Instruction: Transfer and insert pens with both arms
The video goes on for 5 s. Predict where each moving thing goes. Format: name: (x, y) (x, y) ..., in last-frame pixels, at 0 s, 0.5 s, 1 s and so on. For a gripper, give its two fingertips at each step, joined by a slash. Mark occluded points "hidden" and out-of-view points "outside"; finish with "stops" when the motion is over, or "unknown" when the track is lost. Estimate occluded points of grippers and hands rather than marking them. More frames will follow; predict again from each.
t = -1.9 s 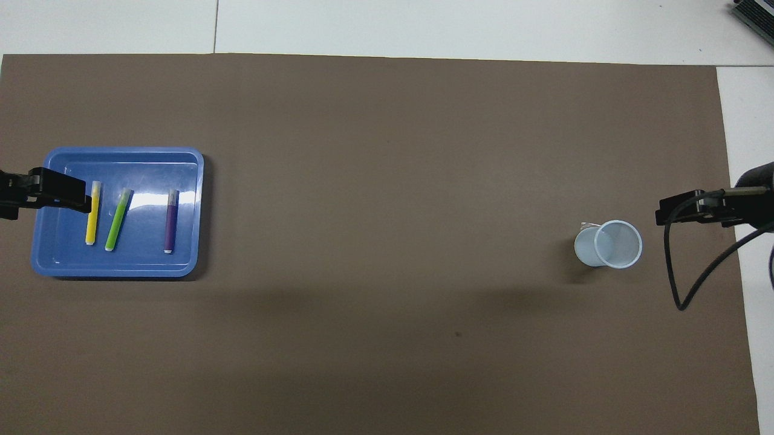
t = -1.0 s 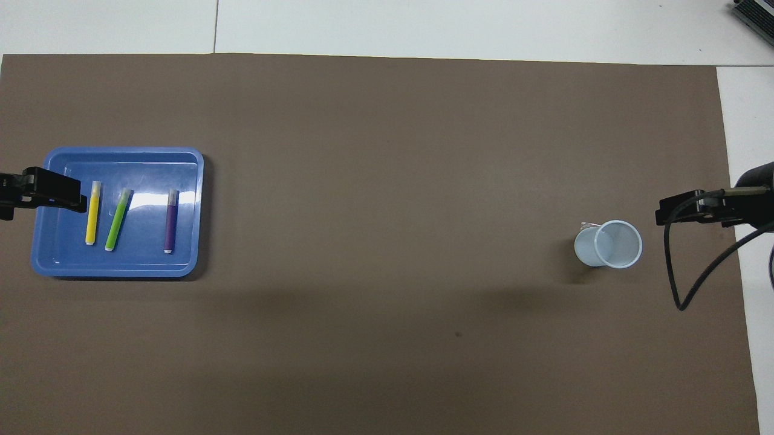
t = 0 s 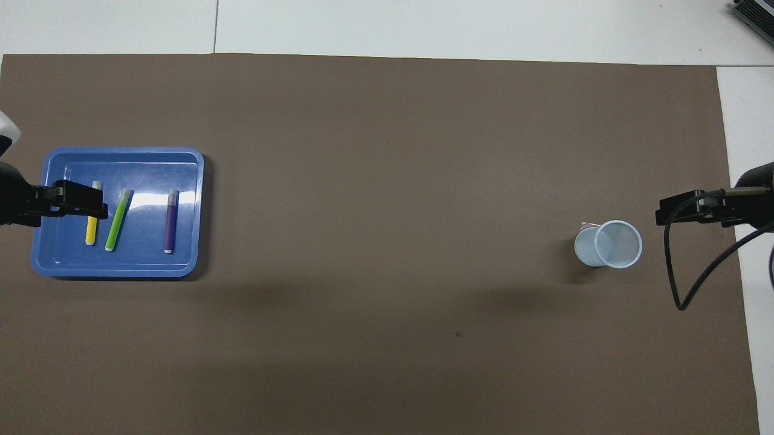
robot's left gripper: (103, 211)/(40, 219) (126, 223)/(71, 226) (132, 214)/(81, 215) (153, 204)/(107, 205) (174, 200)/(135, 200) (178, 202)/(144, 202) (180, 208)/(151, 208) (170, 209)/(162, 209) (170, 210)/(163, 210) (159, 202)/(151, 204) (176, 193)/(169, 198)

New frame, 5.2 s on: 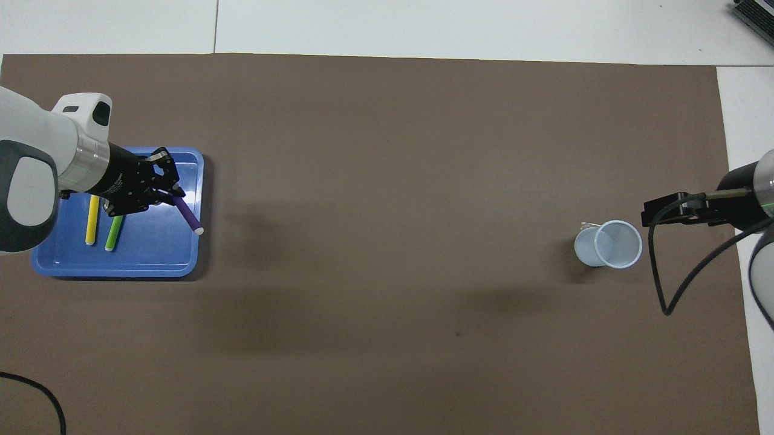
purple pen: (181, 207) (210, 200) (250, 202) (274, 211) (288, 223) (298, 233) (300, 236) stops
robot's left gripper: (184, 191)/(178, 198) (219, 186)/(215, 196) (254, 193)/(252, 203) (272, 206)/(271, 217) (288, 219)/(286, 229) (291, 228)/(289, 238) stops
robot's right gripper: (701, 218)/(639, 220) (636, 223)/(579, 229) (584, 235)/(535, 225) (536, 249)/(486, 226) (456, 238)/(410, 208) (386, 247)/(337, 219) (350, 251)/(301, 228) (338, 244)/(303, 226) (325, 250)/(298, 236) (324, 246)/(303, 234) (320, 243)/(305, 235)

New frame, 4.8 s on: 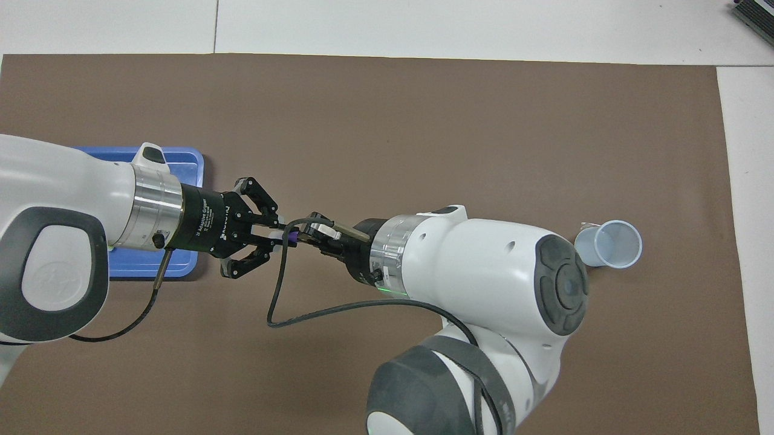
purple pen: (302, 238) (302, 239) (302, 239) (387, 225) (488, 228) hidden hidden (611, 247) (607, 249) hidden hidden
robot's left gripper: (292, 230)/(291, 241) (294, 231)/(292, 242) (294, 225)/(291, 249) (278, 216)/(272, 250) (220, 239)/(199, 259) (117, 237)/(92, 243) (85, 228)/(59, 225) (99, 215)/(74, 211) (115, 208)/(92, 204) (126, 204)/(104, 199) (128, 211)/(107, 207)
robot's right gripper: (324, 246)/(303, 234) (316, 242)/(306, 236) (318, 241)/(308, 235) (375, 225)/(365, 221) (531, 229)/(522, 232) (619, 239)/(611, 246) (631, 222)/(624, 230) (613, 235)/(606, 242) (623, 231)/(606, 249) (629, 237)/(591, 266) (542, 260)/(494, 256)

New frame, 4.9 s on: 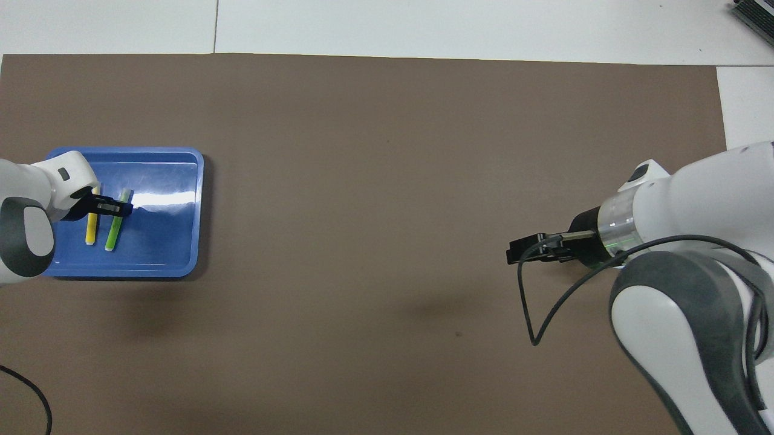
green pen: (117, 220) (117, 220) (116, 219) (117, 216) (151, 212) (206, 213) (236, 225) (255, 242) (270, 255) stops
robot's left gripper: (128, 208)/(106, 203) (126, 215)/(107, 211) (120, 213)/(113, 211) (121, 208)/(113, 208) (160, 200)/(152, 205) (212, 203)/(208, 211) (241, 217)/(238, 228) (253, 235)/(252, 246) (266, 245)/(264, 256) stops
robot's right gripper: (557, 256)/(510, 257) (515, 261)/(469, 242) (478, 258)/(437, 231) (452, 260)/(412, 232) (446, 242)/(410, 209) (403, 236)/(371, 200) (339, 255)/(305, 228) (319, 262)/(285, 238) (292, 263)/(259, 244) (286, 264)/(257, 248) (284, 258)/(264, 247)

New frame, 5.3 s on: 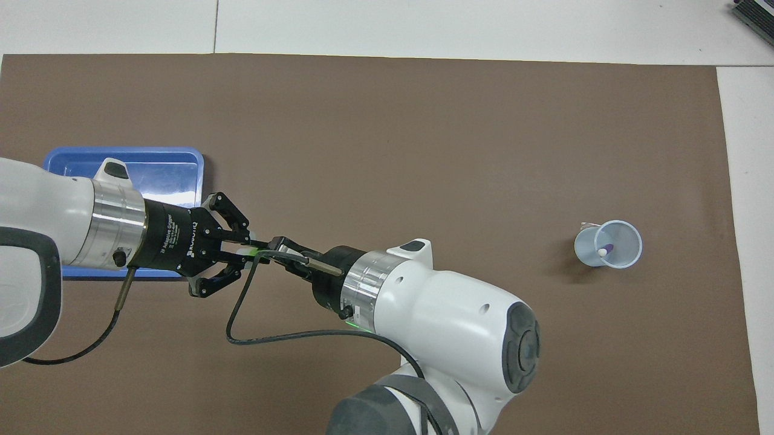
green pen: (270, 256) (274, 252) (323, 229) (439, 219) (564, 224) (627, 227) (626, 231) (618, 236) (608, 241) hidden hidden
robot's left gripper: (266, 246)/(264, 257) (267, 242)/(264, 263) (259, 240)/(253, 266) (209, 260)/(191, 275) (106, 256)/(80, 261) (80, 243)/(52, 241) (82, 222)/(56, 222) (98, 211)/(75, 211) (105, 208)/(83, 208) (97, 208)/(74, 207) (91, 206)/(83, 206)
robot's right gripper: (278, 254)/(269, 249) (282, 251)/(272, 246) (324, 232)/(316, 228) (440, 217)/(431, 216) (573, 223)/(565, 227) (631, 214)/(624, 222) (627, 223)/(620, 230) (623, 232)/(617, 240) (627, 218)/(597, 252) (568, 219)/(531, 243) (546, 225)/(507, 235)

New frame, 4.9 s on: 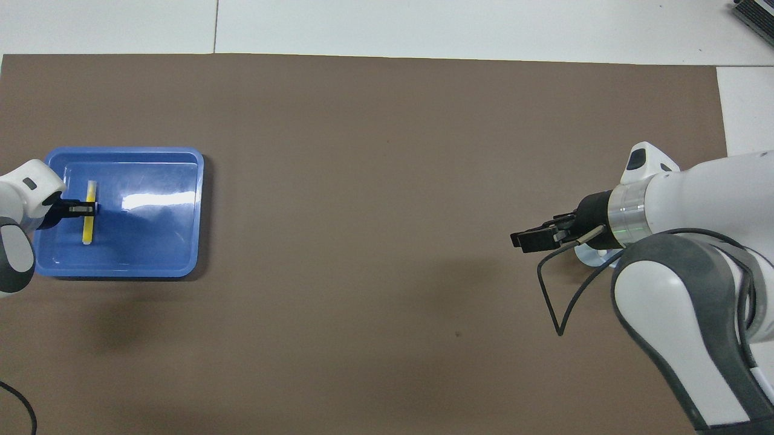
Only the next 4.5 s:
yellow pen: (89, 213) (87, 212) (130, 197) (175, 206) (220, 215) (252, 231) (265, 243) (267, 245) stops
robot's left gripper: (91, 206)/(83, 206) (89, 208)/(81, 209) (131, 191)/(124, 196) (189, 190)/(185, 199) (238, 203)/(236, 213) (257, 227)/(255, 238) (261, 235)/(260, 246) stops
robot's right gripper: (549, 224)/(509, 237) (520, 232)/(481, 224) (469, 235)/(431, 214) (410, 233)/(377, 202) (348, 246)/(316, 215) (297, 249)/(260, 220) (290, 247)/(256, 226) (282, 245)/(259, 231) (281, 246)/(259, 233) (274, 242)/(265, 237)

